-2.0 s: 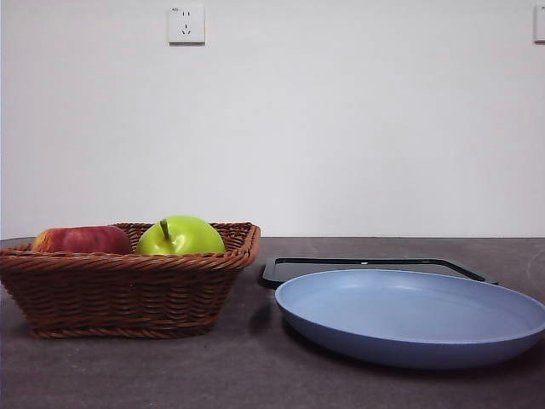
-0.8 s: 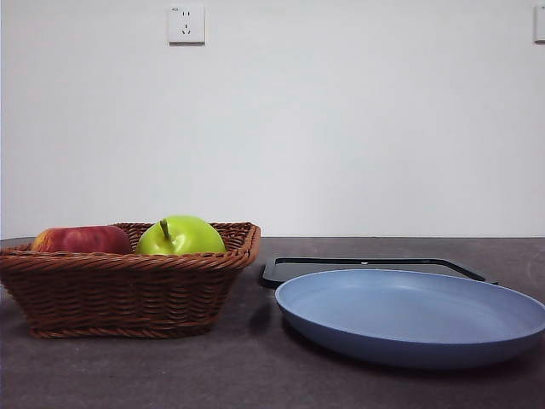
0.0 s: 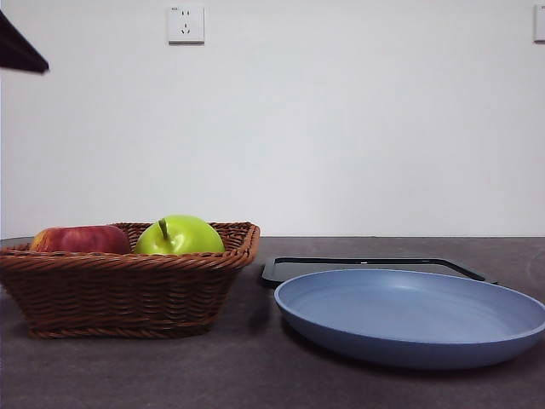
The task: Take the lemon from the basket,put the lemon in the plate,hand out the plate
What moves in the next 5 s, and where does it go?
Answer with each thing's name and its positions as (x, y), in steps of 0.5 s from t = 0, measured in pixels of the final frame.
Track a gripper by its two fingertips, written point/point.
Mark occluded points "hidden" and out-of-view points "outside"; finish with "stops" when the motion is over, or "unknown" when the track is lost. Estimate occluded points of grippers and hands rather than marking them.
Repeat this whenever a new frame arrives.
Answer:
blue plate: (412, 318) (412, 318) (409, 317) (417, 289) (437, 208) (445, 185) (444, 191) (437, 214) (425, 209) (428, 217) (401, 231)
yellow lemon: hidden hidden hidden hidden hidden hidden hidden (232, 70) (359, 164) (387, 186) (373, 203)
left gripper: (44, 72)/(49, 67) (42, 114)/(70, 76) (35, 122)/(73, 72) (40, 121)/(82, 70) (95, 122)/(145, 93) (150, 219)/(199, 210) (157, 218)/(201, 213) (209, 81)/(266, 72) (331, 174)/(405, 173) (355, 187)/(435, 186) (334, 37)/(349, 37)
right gripper: outside (528, 247)/(543, 257) (505, 308)/(519, 321) (514, 280)/(526, 295) (537, 204)/(543, 219) outside outside (536, 207)/(543, 223) (531, 206)/(543, 221) (540, 210)/(543, 225) (504, 220)/(514, 233)

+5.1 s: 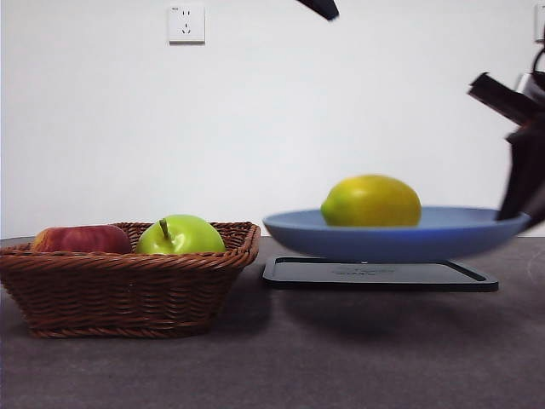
blue plate: (397, 233) (371, 221) (366, 251) (364, 262) stops
yellow lemon: (371, 205) (353, 202) (351, 236) (348, 249) stops
left gripper: (330, 16)/(336, 16) outside outside outside (186, 16)/(192, 16) (28, 5)/(35, 3) outside outside outside outside outside
right gripper: (499, 221)/(509, 233) (447, 211)/(457, 227) (430, 236)/(451, 252) (457, 168)/(471, 175) outside outside outside outside outside outside outside

